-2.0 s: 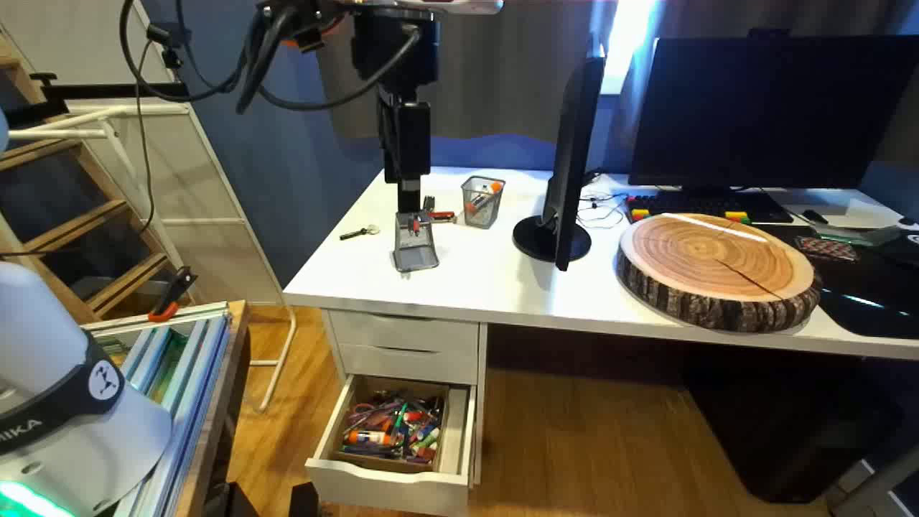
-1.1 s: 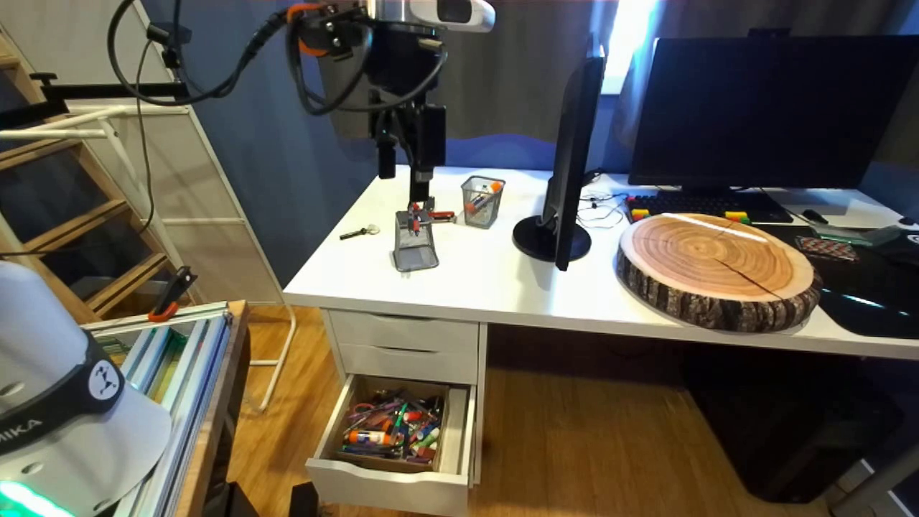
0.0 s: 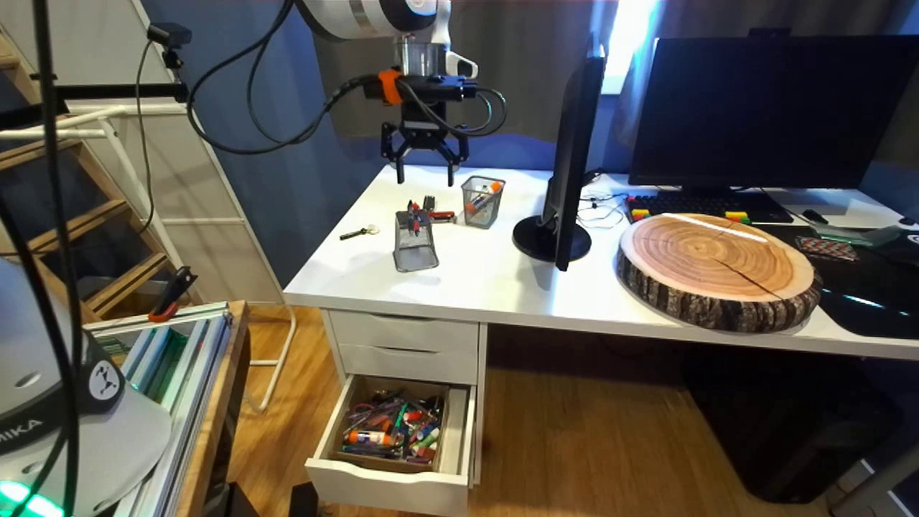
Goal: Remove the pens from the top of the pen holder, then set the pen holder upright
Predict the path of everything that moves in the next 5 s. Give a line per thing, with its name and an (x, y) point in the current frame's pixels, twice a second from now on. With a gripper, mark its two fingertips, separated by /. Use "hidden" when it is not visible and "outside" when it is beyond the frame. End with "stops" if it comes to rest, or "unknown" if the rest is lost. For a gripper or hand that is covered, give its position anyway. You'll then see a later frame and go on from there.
gripper: (451, 185)/(405, 183) (453, 187)/(408, 186) (439, 181)/(396, 177) (433, 192)/(392, 189) (433, 198)/(392, 199) (432, 204)/(392, 206) (426, 211)/(397, 212) (427, 211)/(391, 213) (428, 213)/(392, 214) (425, 214)/(400, 215) (425, 215)/(402, 216)

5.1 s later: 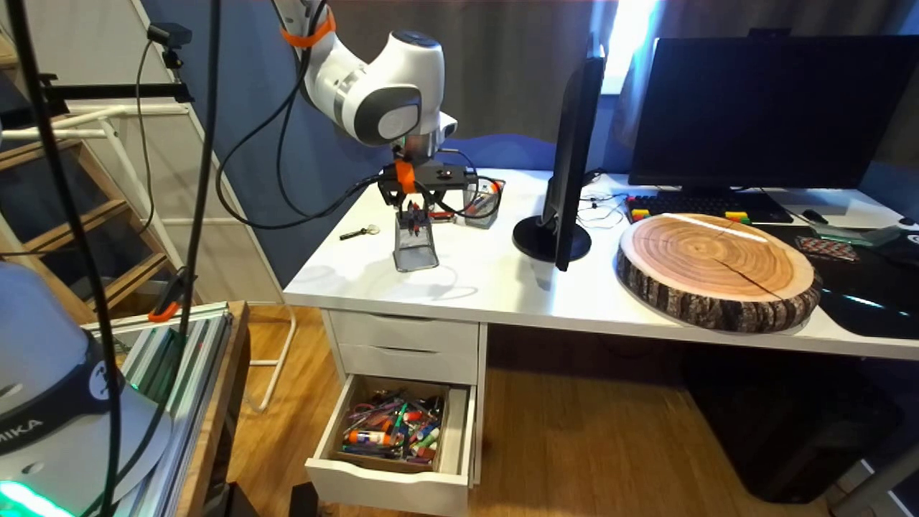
red pen: (416, 221) (419, 223) (422, 224) (428, 224) (455, 222) (479, 242) (472, 261) (476, 271) (493, 271) (500, 272) (505, 273)
black pen: (411, 215) (413, 216) (415, 217) (421, 216) (448, 215) (473, 236) (466, 254) (473, 263) stops
gripper: (425, 215)/(402, 216) (426, 215)/(404, 216) (421, 215)/(414, 215) (424, 212)/(417, 213) (455, 206)/(448, 207) (481, 232)/(474, 233) (473, 251)/(467, 251) (480, 261)/(474, 260) (497, 252)/(473, 249) (499, 233)/(464, 222) (463, 223)/(433, 208)

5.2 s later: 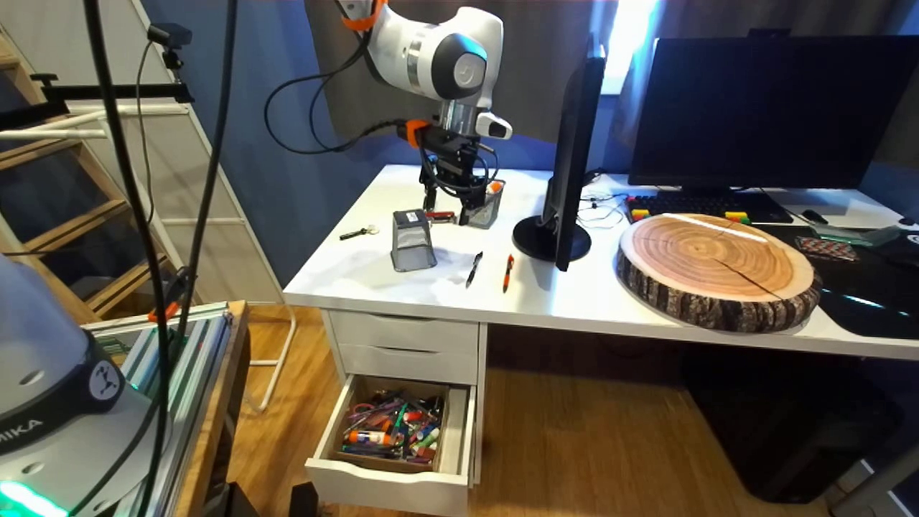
gray mesh pen holder: (412, 241) (412, 241) (412, 241) (412, 241) (412, 241) (411, 241) (412, 237) (414, 230) (415, 225) stops
gripper: (464, 224)/(433, 208) (453, 224)/(429, 204) (443, 225)/(424, 203) (437, 227)/(422, 204) (433, 231)/(419, 208) (431, 236)/(418, 214) (431, 233)/(418, 213) (442, 221)/(422, 202) (442, 214)/(418, 198) (435, 211)/(408, 197) (432, 206)/(403, 194)

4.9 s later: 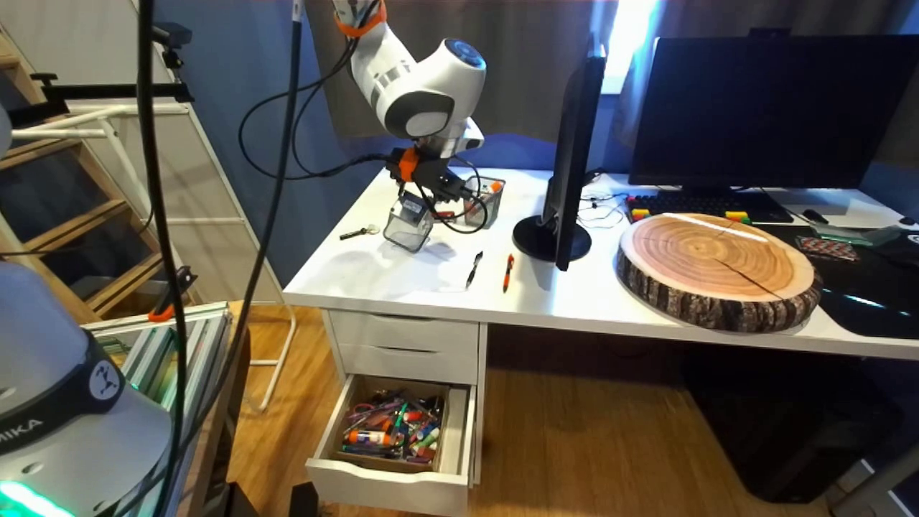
gripper: (432, 208)/(403, 195) (432, 202)/(402, 192) (437, 205)/(406, 198) (438, 218)/(408, 211) (436, 233)/(398, 223) (430, 204)/(395, 188) (425, 191)/(398, 175) (419, 205)/(404, 190) (422, 212)/(416, 200) (415, 214)/(414, 207) (415, 216)/(415, 211)

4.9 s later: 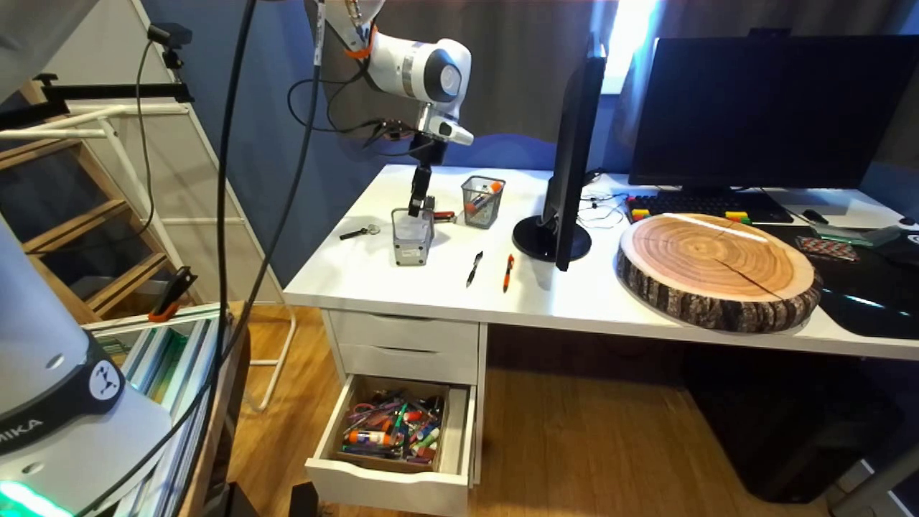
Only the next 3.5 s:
gripper: (415, 216)/(414, 211) (416, 220)/(416, 217) (429, 217)/(428, 215) (437, 209)/(436, 208) (439, 210)/(438, 209) (438, 209)/(428, 203) (440, 179)/(413, 167) (428, 135)/(391, 127)

